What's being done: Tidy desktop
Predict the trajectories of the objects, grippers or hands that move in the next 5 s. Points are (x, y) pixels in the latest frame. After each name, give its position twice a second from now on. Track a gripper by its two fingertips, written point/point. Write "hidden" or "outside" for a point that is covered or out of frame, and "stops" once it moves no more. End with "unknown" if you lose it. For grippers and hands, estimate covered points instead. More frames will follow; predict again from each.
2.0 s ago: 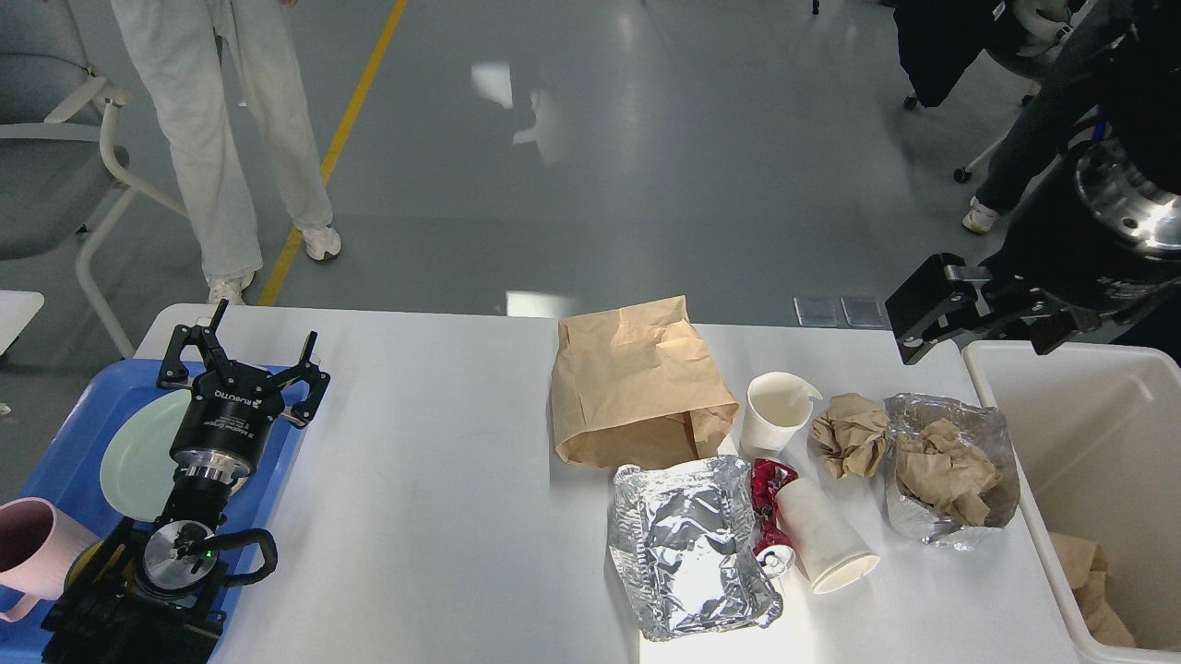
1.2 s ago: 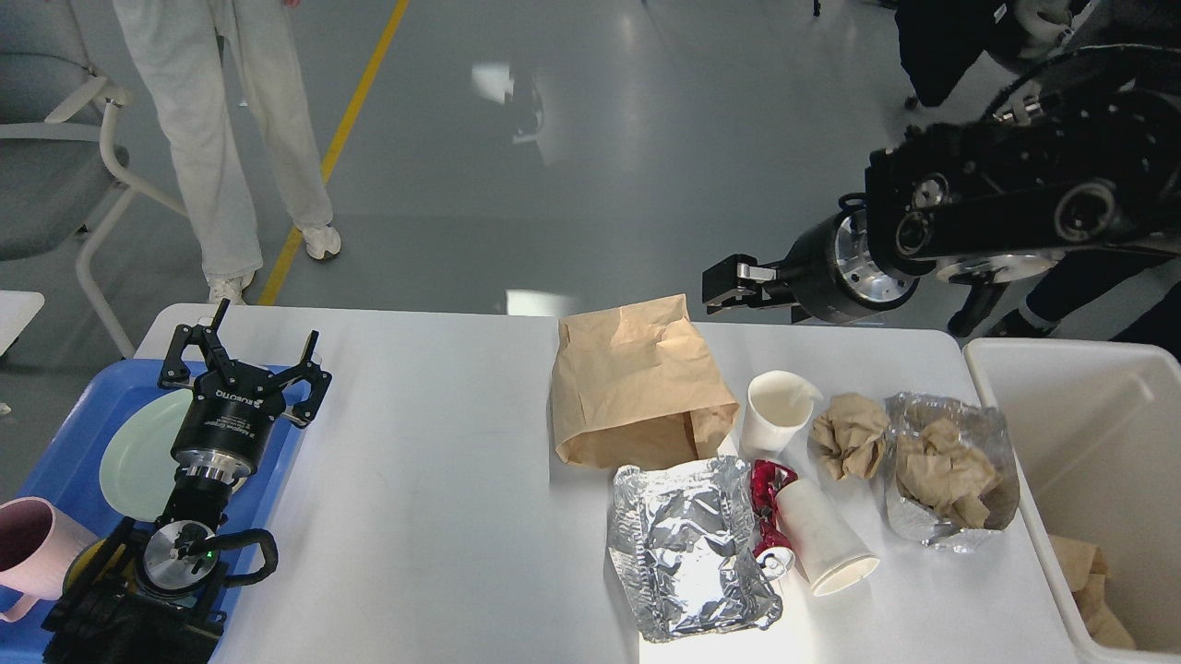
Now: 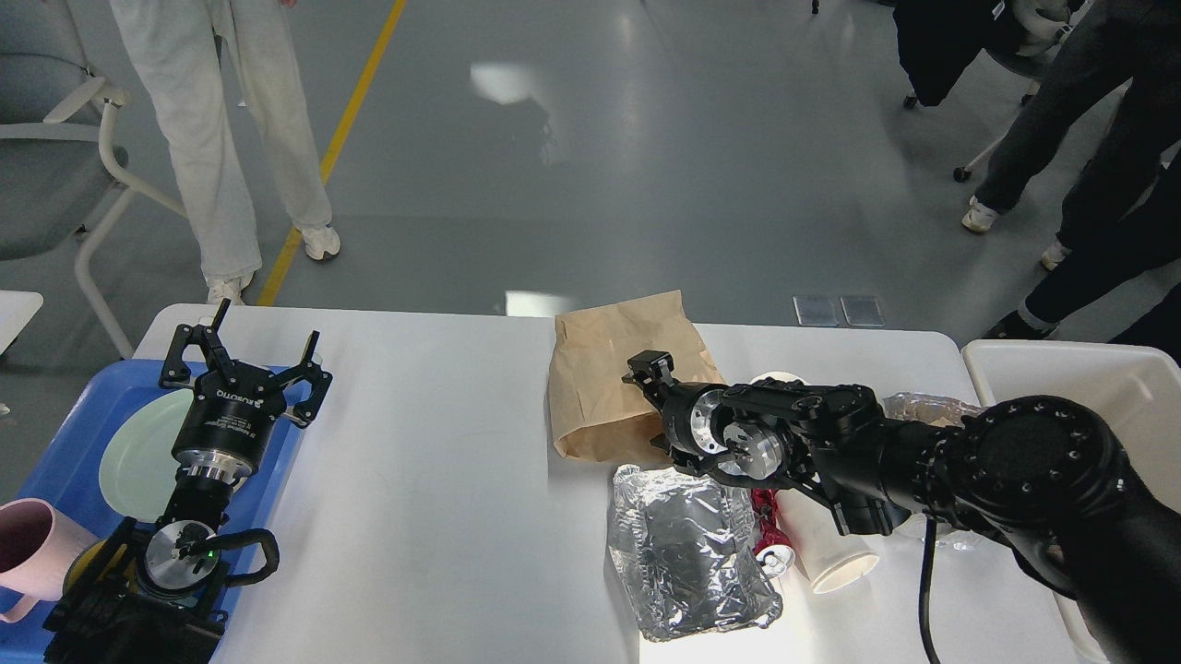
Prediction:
brown paper bag: (633, 378) (633, 380) (637, 387) (662, 363) (716, 311) (965, 341) (1088, 385) (1126, 470) (1128, 520) (1119, 517) (1092, 496)
robot's right gripper: (630, 378)/(654, 432) (646, 384)/(646, 385) (640, 409)/(640, 409) (614, 384)/(614, 384) (673, 280)/(673, 280) (938, 288)/(938, 288) (1094, 329)/(1094, 329) outside (1124, 510)/(1124, 510) (1092, 510)/(1177, 549) (1105, 511)/outside

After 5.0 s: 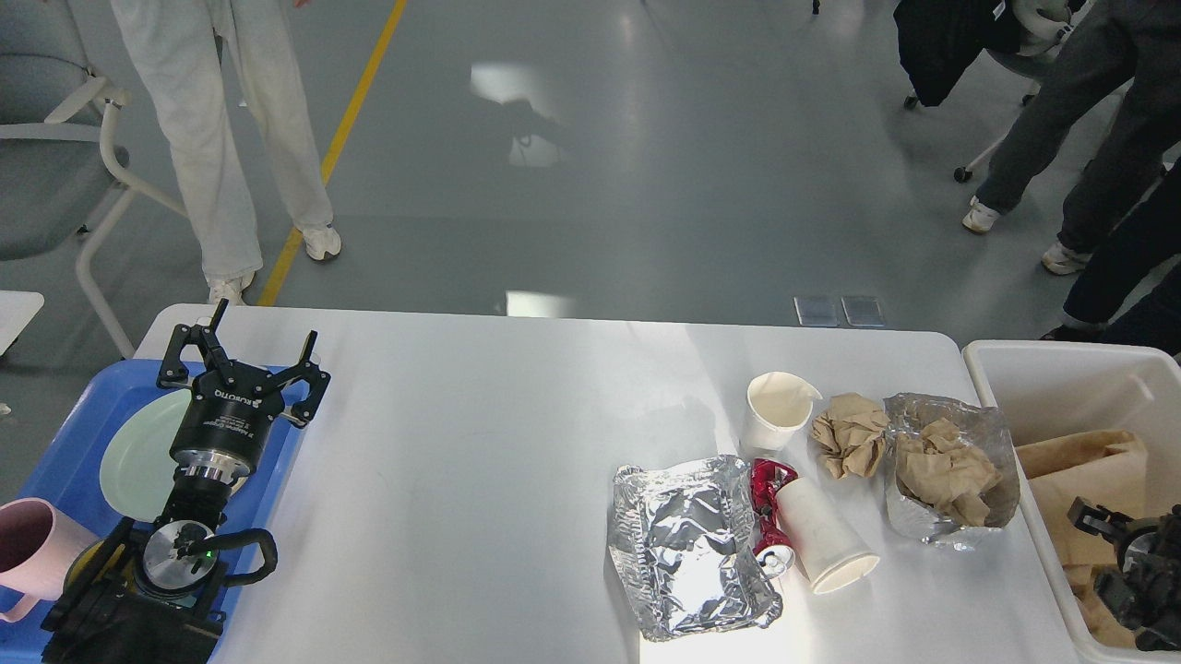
brown paper bag: (1091, 494) (1071, 480) (1062, 472) (1057, 469) (1057, 469) (1057, 469) (1057, 469) (1057, 469) (1057, 469) hidden (1057, 469)
robot's right gripper: (1105, 512)/outside (1092, 471)/outside (1015, 372)/(1128, 348) (899, 373)/(1012, 355) (911, 374)/(1025, 355) (821, 418)/(915, 415) (676, 535)/(757, 536) (668, 574)/(746, 567) (552, 558)/(624, 558) (593, 565)/(653, 561) (631, 584)/(631, 584)

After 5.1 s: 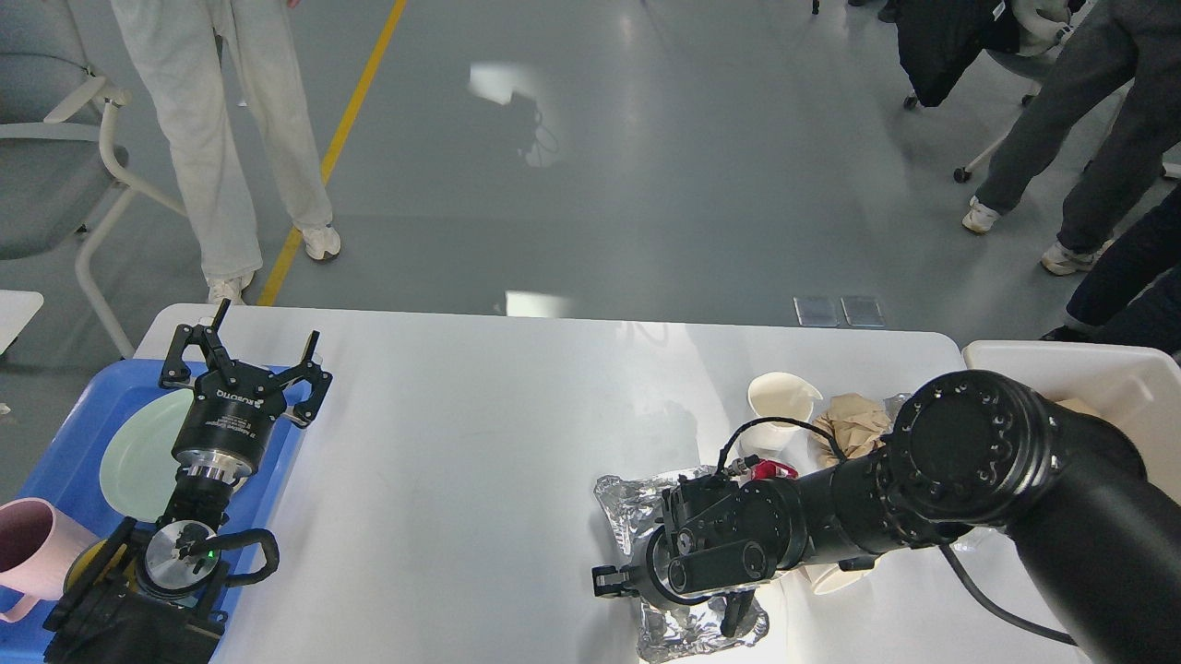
flat aluminium foil tray: (683, 563) (730, 541) (831, 486) (1007, 424) (1081, 420) (1141, 459) (1154, 516) (1136, 546) (1119, 576) stops
robot's right gripper: (629, 587)/(629, 587) (626, 578)/(626, 578) (735, 508)/(735, 508) (861, 431)/(861, 431) (979, 401)/(979, 401) (1107, 423)/(1107, 423) (1109, 505)/(1109, 505) (1051, 520)/(1132, 554) (1079, 482)/(1163, 515) (1065, 401)/(1159, 413) (1041, 462)/(1151, 469)

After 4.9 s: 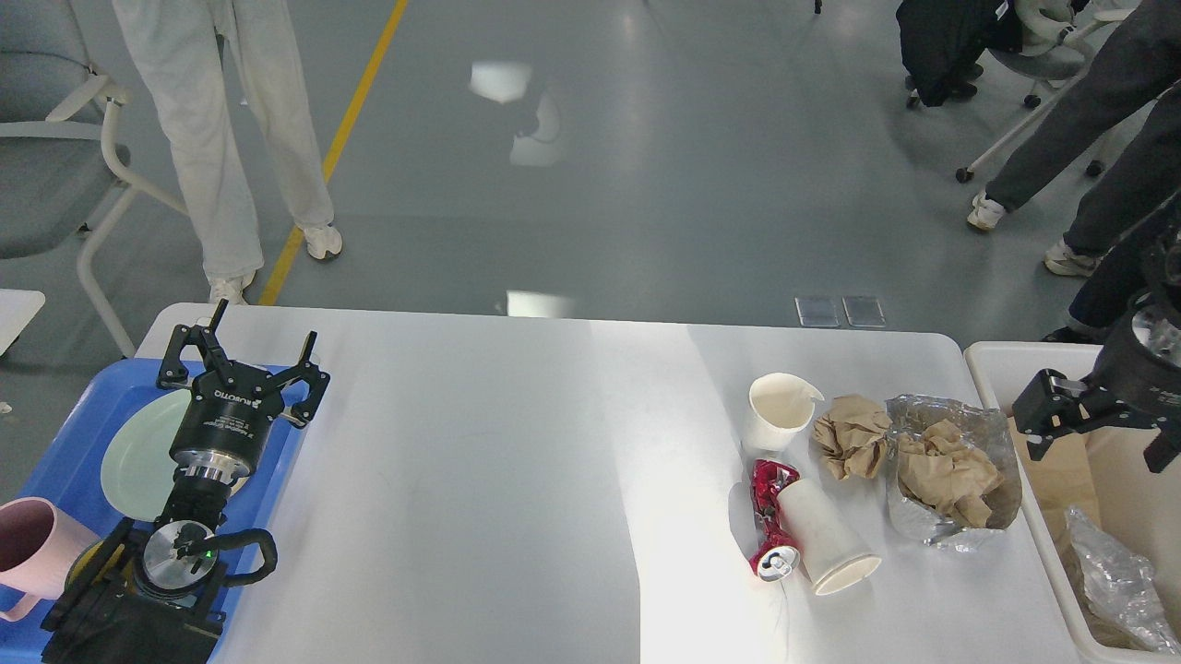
robot's right gripper: (1032, 454)/(1139, 463) (1029, 373)/(1140, 378) (920, 278)/(1032, 263) (827, 400)/(925, 381) (859, 356)/(965, 349) (862, 361)/(969, 357) (878, 388)/(981, 395) (957, 489)/(1042, 506) (995, 483)/(1077, 496) (987, 500)/(1019, 504) (997, 518)/(997, 518)

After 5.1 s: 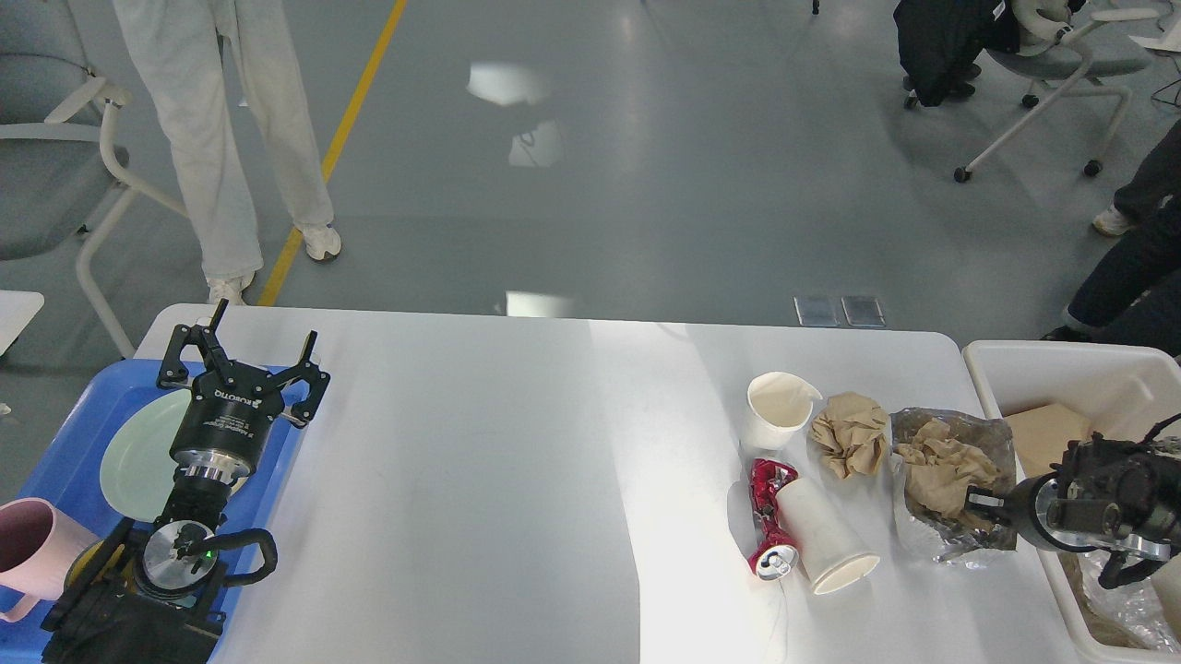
foil container with crumpled brown paper: (954, 481) (999, 460) (1060, 435) (1124, 430) (1148, 462) (1120, 508) (1103, 533) (1089, 553) hidden hidden hidden
robot's right gripper: (995, 515)/(995, 515) (1046, 496)/(1046, 496) (1130, 469)/(1130, 469) outside outside (1171, 561)/(1171, 561) (1168, 530)/outside (1149, 484)/outside (1055, 398)/(1159, 398) (954, 368)/(1066, 337) (907, 263)/(1009, 254)

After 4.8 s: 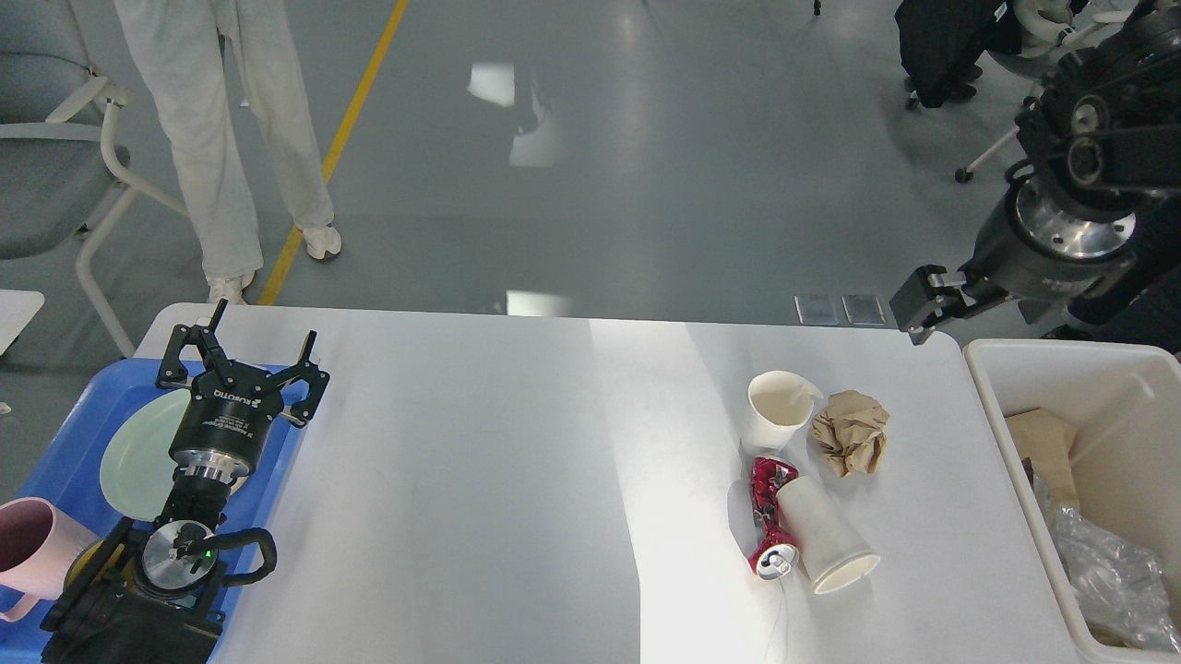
white paper cup: (777, 411) (777, 411) (777, 411) (777, 411) (777, 411) (777, 411) (780, 414) (785, 418) (788, 418) (858, 368) (1020, 367)
robot's right gripper: (912, 334)/(1014, 314) (909, 234)/(1012, 234) (894, 430)/(1002, 425) (888, 391)/(995, 385) (823, 399)/(913, 394) (813, 376)/(885, 405) (776, 404)/(841, 439) (793, 420)/(798, 423) (812, 428)/(812, 428) (860, 371)/(860, 371) (1079, 372)/(1079, 372)

